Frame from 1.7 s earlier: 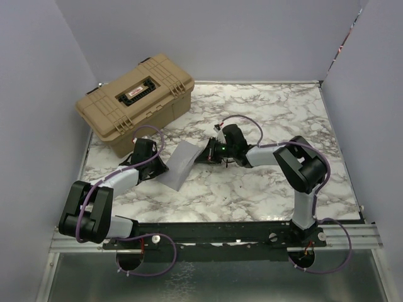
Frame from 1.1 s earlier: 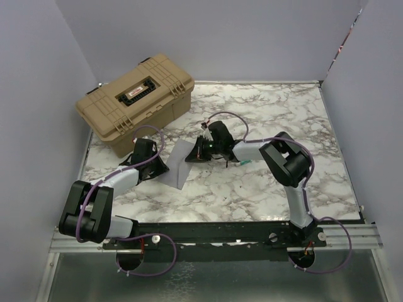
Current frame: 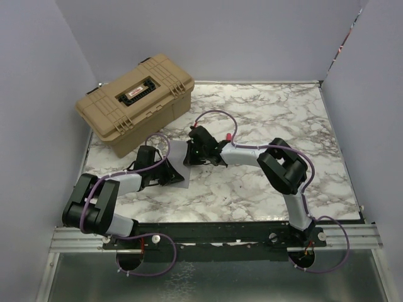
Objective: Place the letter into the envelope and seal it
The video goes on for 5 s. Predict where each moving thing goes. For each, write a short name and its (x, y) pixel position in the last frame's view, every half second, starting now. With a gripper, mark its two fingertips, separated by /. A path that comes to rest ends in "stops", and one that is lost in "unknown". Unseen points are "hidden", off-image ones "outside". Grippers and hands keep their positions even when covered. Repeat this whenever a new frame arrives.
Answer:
robot's left gripper: (184, 178)/(184, 178) (183, 178)/(183, 178) (183, 178)/(183, 178) (183, 178)/(183, 178) (181, 159)/(181, 159) (179, 159)/(179, 159) (175, 162)/(175, 162) (172, 163)/(172, 163) (165, 160)/(165, 160) (162, 170)/(162, 170) (162, 169)/(162, 169)
robot's right gripper: (186, 162)/(186, 162) (181, 167)/(181, 167) (179, 158)/(179, 158) (184, 144)/(184, 144) (185, 144)/(187, 144) (182, 152)/(184, 151) (182, 151)/(185, 151) (183, 151)/(185, 150) (178, 150)/(180, 149) (176, 160)/(177, 159) (175, 160)/(176, 160)

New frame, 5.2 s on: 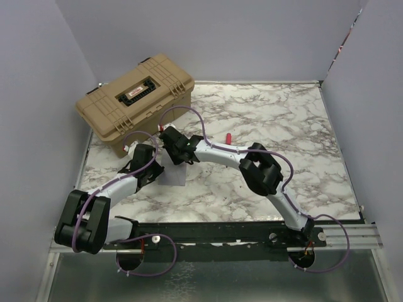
grey envelope: (173, 162) (173, 162) (173, 164) (174, 166) (175, 169) stops
robot's left gripper: (163, 169)/(163, 169) (164, 168)/(164, 168) (167, 162)/(167, 162) (167, 164)/(167, 164) (167, 164)/(167, 164) (168, 164)/(168, 164) (168, 164)/(168, 164) (172, 160)/(172, 160) (179, 167)/(179, 167) (179, 175)/(179, 175) (170, 176)/(170, 176)
robot's right gripper: (175, 161)/(177, 160) (176, 162)/(178, 162) (176, 163)/(177, 162) (177, 166)/(178, 165) (177, 170)/(180, 167) (177, 175)/(184, 165) (175, 180)/(184, 166) (184, 175)/(191, 170) (188, 168)/(190, 167) (183, 167)/(185, 166) (184, 167)/(186, 166)

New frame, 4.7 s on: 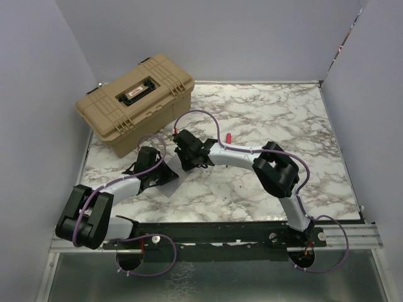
green and white glue stick: hidden hidden (243, 162) (243, 162) (243, 162) (243, 162) (234, 154) (221, 137) (216, 132) (213, 133) (211, 136)
robot's left gripper: (177, 175)/(177, 175) (167, 178)/(167, 178) (160, 171)/(164, 168) (147, 147)/(167, 141) (155, 137)/(174, 133) (161, 134)/(179, 130) (176, 136)/(191, 134) (211, 131)/(221, 133) (220, 130)/(221, 130) (218, 136)/(218, 136) (214, 141)/(214, 142)
robot's right gripper: (184, 168)/(186, 167) (184, 167)/(186, 166) (185, 163)/(191, 160) (233, 143)/(245, 147) (243, 154)/(253, 161) (247, 157)/(252, 160) (242, 150)/(242, 150) (218, 121)/(219, 122) (214, 119)/(215, 119) (215, 123)/(221, 118) (215, 132)/(217, 126)

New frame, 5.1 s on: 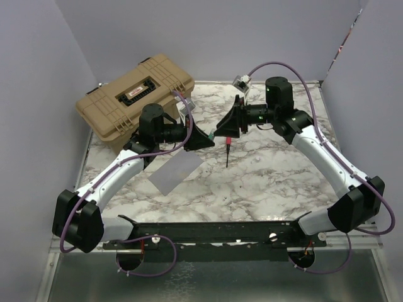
green and white glue stick: (211, 137) (208, 131) (206, 126) (209, 133) (206, 123) (203, 117) (204, 120) (207, 126) (204, 126) (199, 120) (198, 119)
robot's left gripper: (214, 142)/(214, 142) (213, 138)/(214, 139) (210, 129)/(210, 129) (213, 138)/(213, 138) (211, 127)/(212, 128) (206, 120)/(206, 120) (206, 119)/(207, 120) (211, 127)/(211, 128) (213, 143)/(213, 143) (204, 124)/(204, 125) (202, 122)/(203, 123)
robot's right gripper: (214, 133)/(216, 127) (211, 128)/(211, 127) (208, 118)/(208, 118) (210, 128)/(210, 127) (204, 117)/(211, 113) (196, 105)/(207, 107) (197, 107)/(201, 108) (203, 115)/(204, 114) (207, 140)/(204, 129) (196, 111)/(206, 112) (195, 110)/(200, 111)

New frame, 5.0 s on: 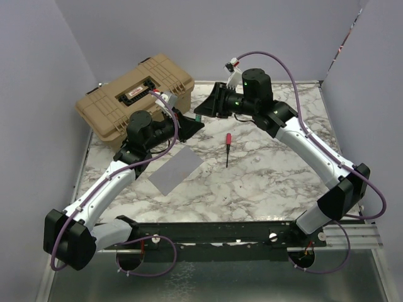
green and white glue stick: (198, 119) (202, 126) (207, 134) hidden (200, 108) (201, 109) (207, 131) (206, 128) (205, 126) (202, 120) (193, 108)
robot's left gripper: (202, 122)/(203, 123) (204, 122)/(205, 122) (211, 139)/(211, 139) (205, 108)/(205, 108) (204, 108)/(205, 108) (205, 110)/(206, 111) (211, 134)/(211, 135) (212, 129)/(213, 136) (213, 128)/(215, 136) (211, 127)/(212, 128) (200, 108)/(200, 108)
robot's right gripper: (195, 110)/(200, 111) (197, 110)/(198, 110) (204, 128)/(204, 127) (194, 105)/(203, 104) (198, 99)/(202, 99) (197, 100)/(197, 100) (204, 126)/(204, 125) (203, 122)/(203, 120) (201, 124)/(201, 122) (200, 123)/(203, 113) (199, 122)/(210, 112)

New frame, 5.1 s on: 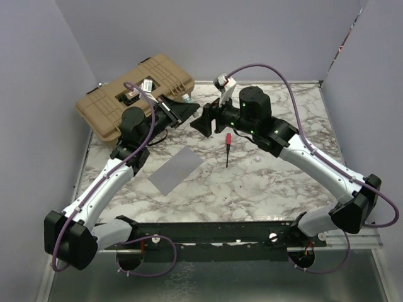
green and white glue stick: (191, 105) (188, 102) (191, 115) hidden hidden (198, 131) (184, 128) stops
robot's left gripper: (198, 105)/(198, 104) (195, 102)/(196, 102) (192, 104)/(199, 101) (198, 127)/(200, 126) (198, 129)/(199, 128) (198, 129)/(199, 129) (186, 126)/(187, 125) (183, 126)/(185, 126) stops
robot's right gripper: (192, 122)/(204, 112) (191, 111)/(193, 110) (194, 121)/(195, 121) (200, 133)/(200, 132) (201, 134)/(202, 133) (200, 141)/(205, 128) (214, 130)/(231, 120) (251, 154)/(267, 155) (254, 157)/(265, 157) (257, 157)/(263, 158) (258, 157)/(258, 157)

